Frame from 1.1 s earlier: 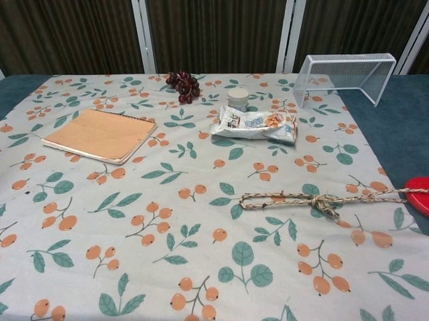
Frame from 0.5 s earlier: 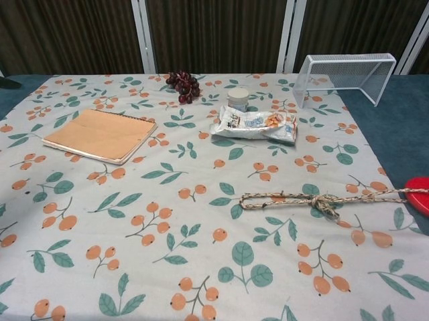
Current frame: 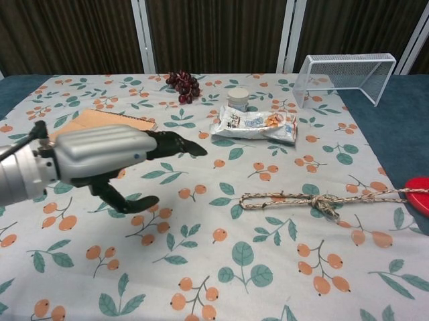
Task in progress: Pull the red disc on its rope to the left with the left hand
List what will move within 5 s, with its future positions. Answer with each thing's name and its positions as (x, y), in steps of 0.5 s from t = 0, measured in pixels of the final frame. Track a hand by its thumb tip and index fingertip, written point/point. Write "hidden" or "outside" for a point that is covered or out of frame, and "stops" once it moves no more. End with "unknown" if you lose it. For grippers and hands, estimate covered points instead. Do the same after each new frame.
red disc: (428, 198) (428, 198) (428, 198) (428, 198) (424, 199) (405, 203) (318, 200) (115, 186) (55, 187) (18, 180) (2, 177)
knotted braided rope: (328, 201) (328, 201) (328, 201) (327, 203) (320, 205) (296, 204) (208, 186) (19, 169) (16, 171) hidden (13, 148)
left robot hand: (158, 199)/(206, 153) (210, 221)/(247, 182) (220, 222)/(254, 192) (226, 222)/(251, 205) (224, 218)/(235, 211) (202, 204)/(205, 201) (163, 173)/(166, 170) outside outside outside outside

